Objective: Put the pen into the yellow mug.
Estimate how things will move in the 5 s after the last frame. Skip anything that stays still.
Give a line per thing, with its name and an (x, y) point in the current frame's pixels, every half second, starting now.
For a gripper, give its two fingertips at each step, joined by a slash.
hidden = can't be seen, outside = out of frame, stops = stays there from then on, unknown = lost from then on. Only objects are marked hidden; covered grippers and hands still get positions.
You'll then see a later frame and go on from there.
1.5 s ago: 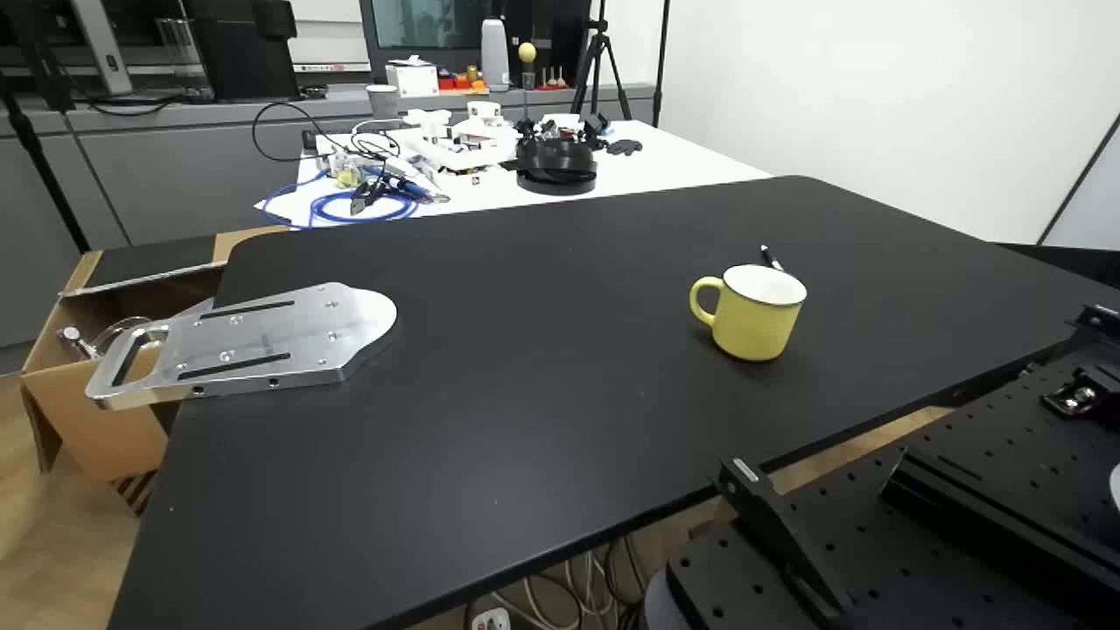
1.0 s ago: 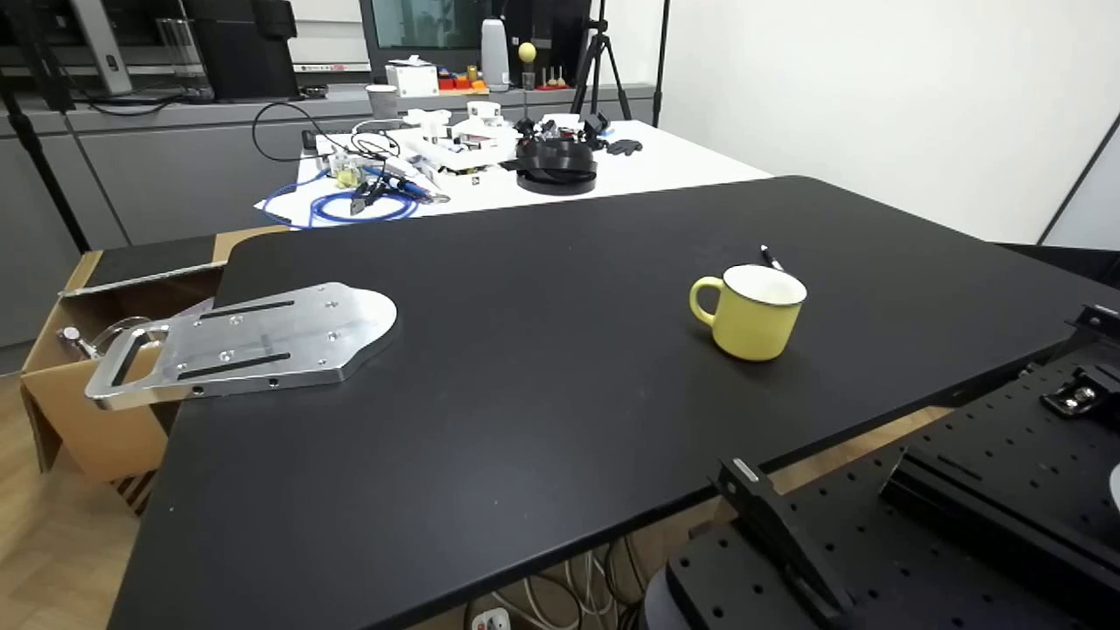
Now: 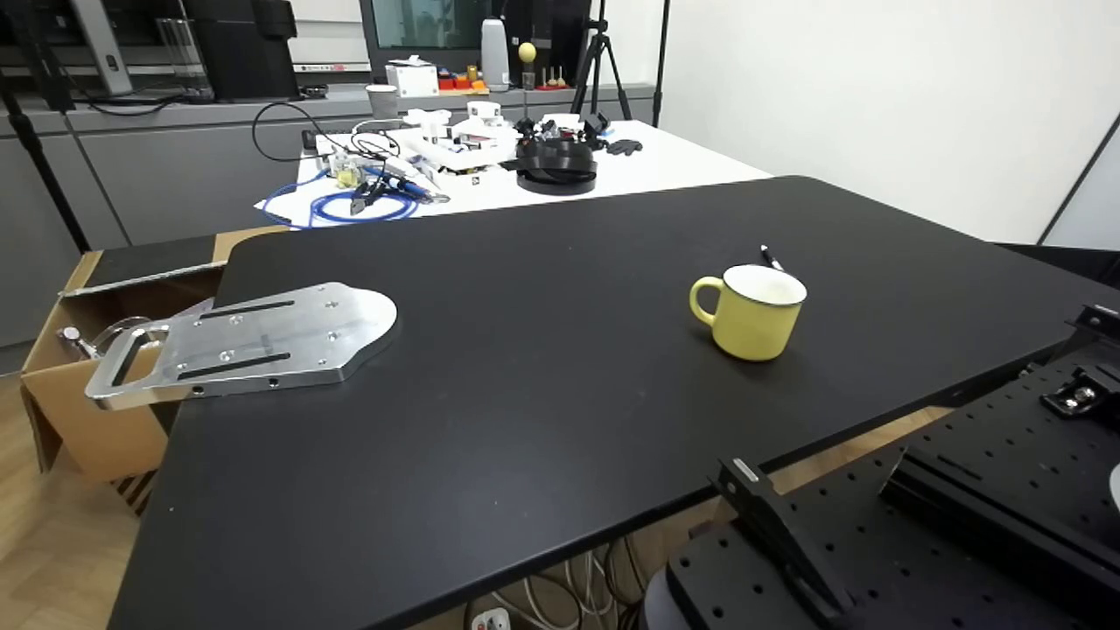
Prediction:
gripper: outside outside outside (846, 3)/(779, 1) (800, 64)/(741, 59) (784, 112)/(729, 109) (778, 153)/(725, 151) (788, 194)/(735, 195) (795, 216)/(742, 217) (795, 216)/(742, 217) (794, 225)/(741, 226)

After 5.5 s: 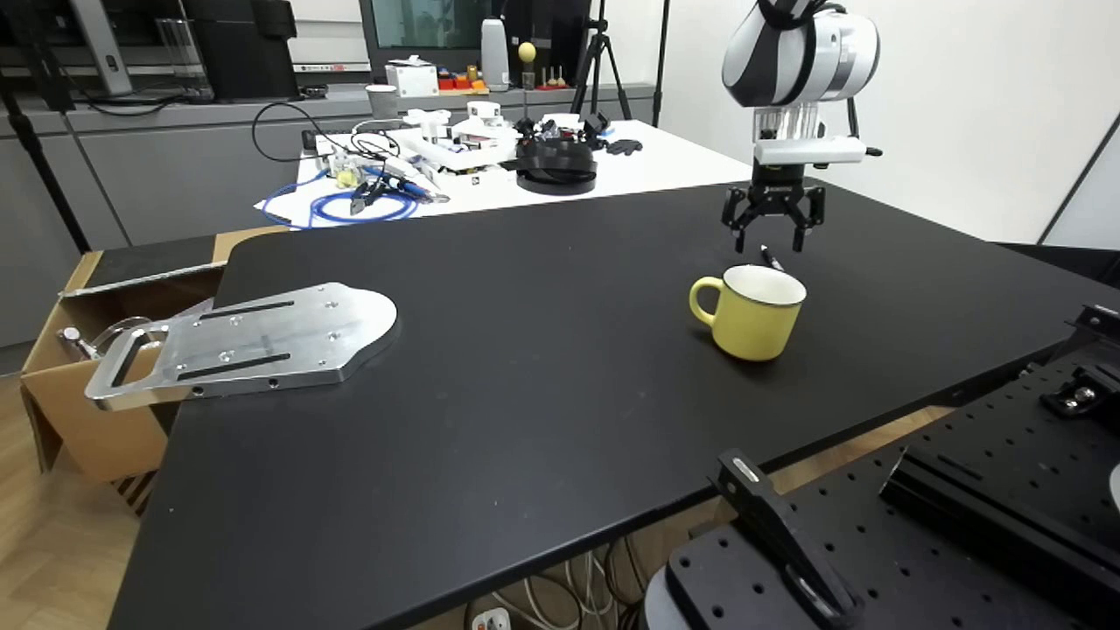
black and white pen: (775, 264) (774, 264) (773, 264) (774, 262) (785, 247) (793, 218) (792, 195) (791, 171) (791, 161) (789, 171) (789, 193)
gripper: (794, 251)/(741, 252) (783, 259)/(743, 259) (766, 258)/(753, 259) (770, 259)/(761, 259) (780, 247)/(770, 248) (795, 225)/(784, 227) (794, 217)/(783, 219) (788, 195)/(776, 198) (785, 187)/(774, 189) (784, 202)/(772, 204) (784, 224)/(772, 227)

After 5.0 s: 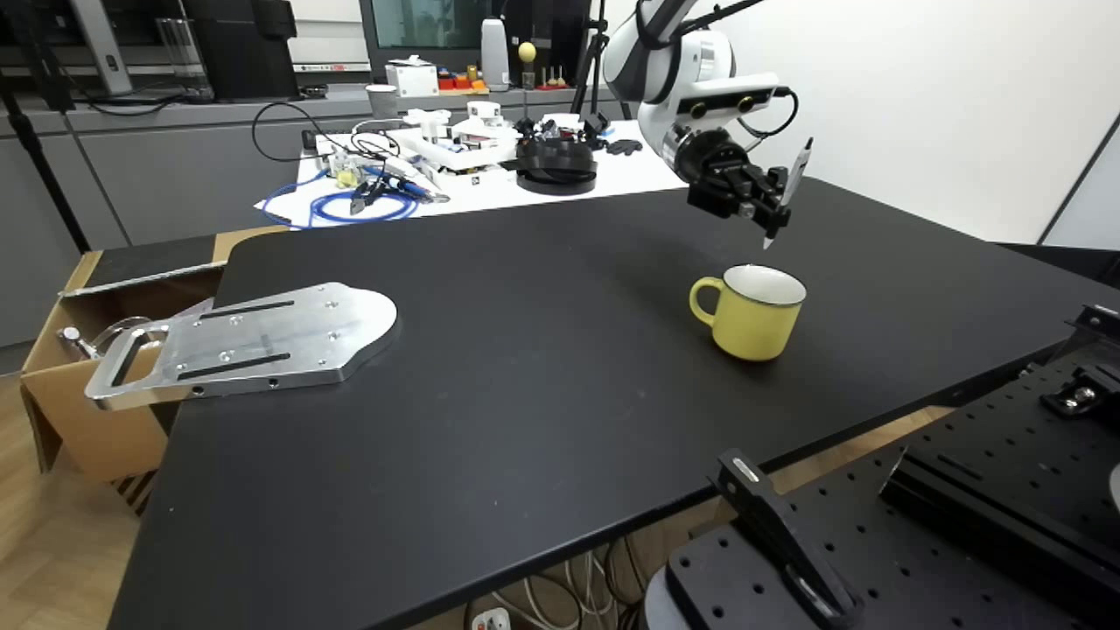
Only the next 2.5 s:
black and white pen: (789, 193) (793, 224) (791, 259) (775, 313) stops
gripper: (784, 224)/(772, 227) (791, 254)/(779, 256) (796, 273)/(784, 276) (807, 267)/(764, 276) (807, 245)/(740, 257) (801, 223)/(736, 231)

